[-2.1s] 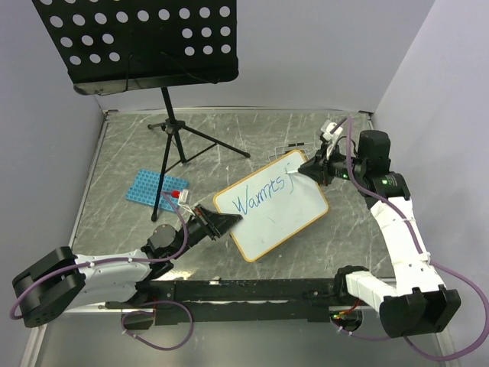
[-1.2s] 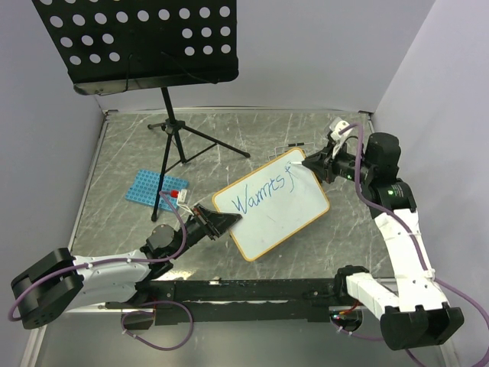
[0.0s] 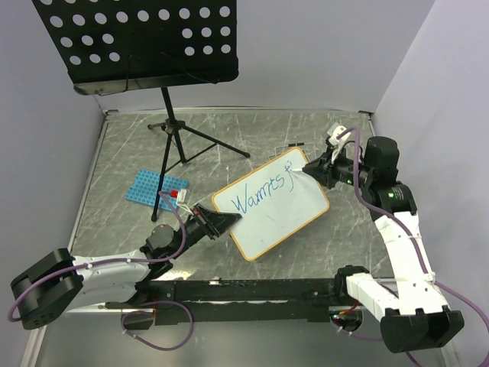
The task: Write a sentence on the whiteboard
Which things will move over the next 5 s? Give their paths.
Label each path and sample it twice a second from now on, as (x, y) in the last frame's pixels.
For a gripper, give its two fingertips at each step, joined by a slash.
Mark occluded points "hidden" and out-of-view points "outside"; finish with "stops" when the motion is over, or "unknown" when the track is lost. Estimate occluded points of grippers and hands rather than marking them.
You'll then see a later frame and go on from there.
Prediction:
white marker pen: (303, 170) (300, 173) (301, 171) (302, 177) (303, 176) (304, 166) (303, 164) (304, 172) (306, 178) (306, 165) (305, 160)
robot's right gripper: (303, 168)/(305, 166) (301, 171)/(303, 169) (302, 170)/(304, 168) (302, 175)/(304, 172) (305, 181)/(307, 179) (305, 163)/(307, 161) (303, 160)/(305, 157) (304, 172)/(306, 170) (306, 176)/(308, 174) (307, 160)/(309, 158) (305, 157)/(307, 155)

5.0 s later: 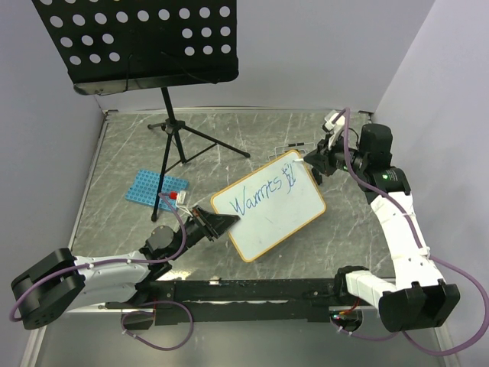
white marker pen: (305, 159) (304, 171) (306, 181) (308, 173) (307, 166) (305, 169) (306, 173) (308, 177) (299, 184) (290, 196) (285, 207)
robot's right gripper: (305, 158)/(307, 155) (304, 170)/(306, 168) (306, 181)/(308, 179) (309, 169)/(311, 167) (307, 164)/(309, 162) (305, 167)/(306, 164) (310, 169)/(312, 167) (308, 175)/(309, 173) (302, 180)/(304, 178) (290, 194)/(291, 191) (286, 206)/(286, 202)

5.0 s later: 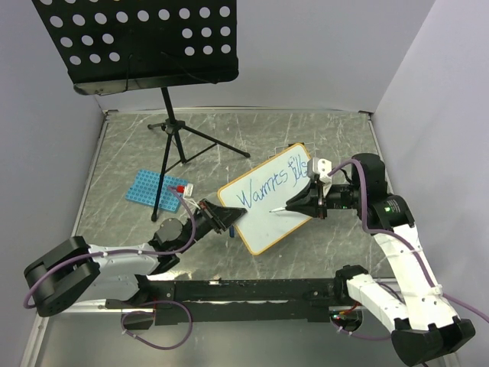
white marker pen: (285, 208) (284, 210) (284, 210) (282, 210) (276, 210) (269, 214) stops
robot's right gripper: (286, 206)/(286, 203) (285, 207)/(285, 204) (285, 209)/(285, 205) (283, 207)/(284, 204) (276, 209)/(276, 205) (269, 213)/(269, 209) (267, 209)/(267, 206) (266, 211)/(267, 208) (267, 211)/(267, 208) (267, 214)/(268, 210) (270, 213)/(270, 210)

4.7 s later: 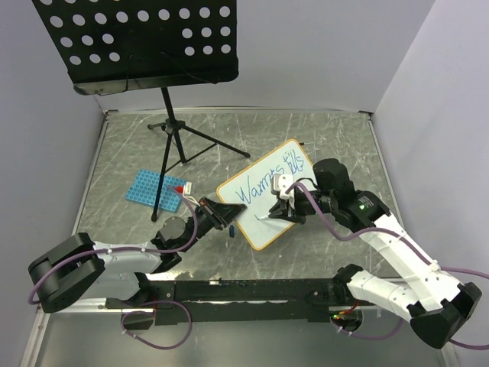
white marker pen: (269, 216) (269, 210) (267, 206) (270, 210) (270, 219) (270, 212) (273, 200) (274, 201) (273, 197) (275, 199) (276, 203)
robot's right gripper: (269, 215)/(269, 212) (269, 209)/(269, 206) (267, 204)/(267, 201) (270, 208)/(270, 205) (271, 219)/(271, 216) (271, 207)/(271, 204) (274, 197)/(274, 194) (273, 200)/(274, 197) (273, 195)/(274, 192) (275, 197)/(276, 194) (278, 205)/(278, 202)

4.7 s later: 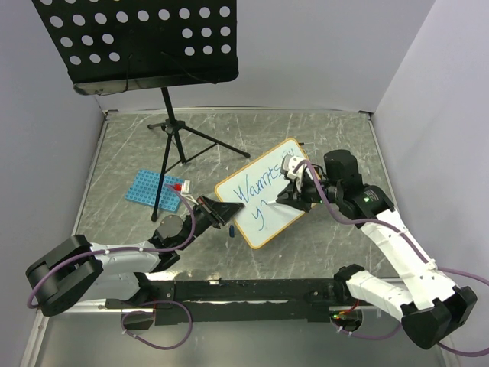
white marker pen: (277, 201) (275, 204) (274, 208) (273, 198) (276, 195) (278, 198) (280, 204) (282, 199) (281, 194) (283, 195) (288, 197)
robot's right gripper: (277, 200)/(278, 196) (277, 209)/(277, 206) (273, 206)/(274, 203) (272, 197)/(272, 194) (278, 192)/(278, 189) (278, 196)/(279, 193) (281, 203)/(281, 200) (283, 198)/(284, 195) (280, 191)/(281, 188) (283, 195)/(284, 192) (289, 196)/(290, 194)

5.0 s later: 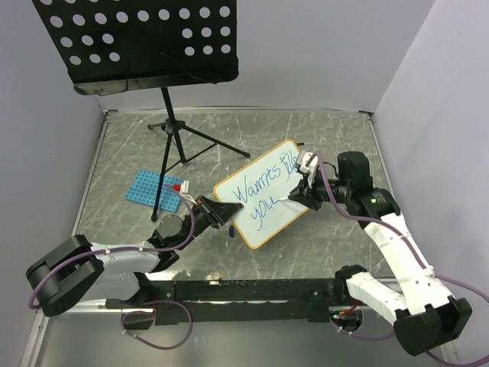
robot's right gripper: (289, 196)/(290, 193) (287, 191)/(288, 188) (288, 192)/(289, 189) (288, 192)/(289, 189) (288, 195)/(289, 191) (288, 197)/(289, 193) (290, 194)/(291, 191) (290, 194)/(291, 191) (289, 192)/(290, 189) stops

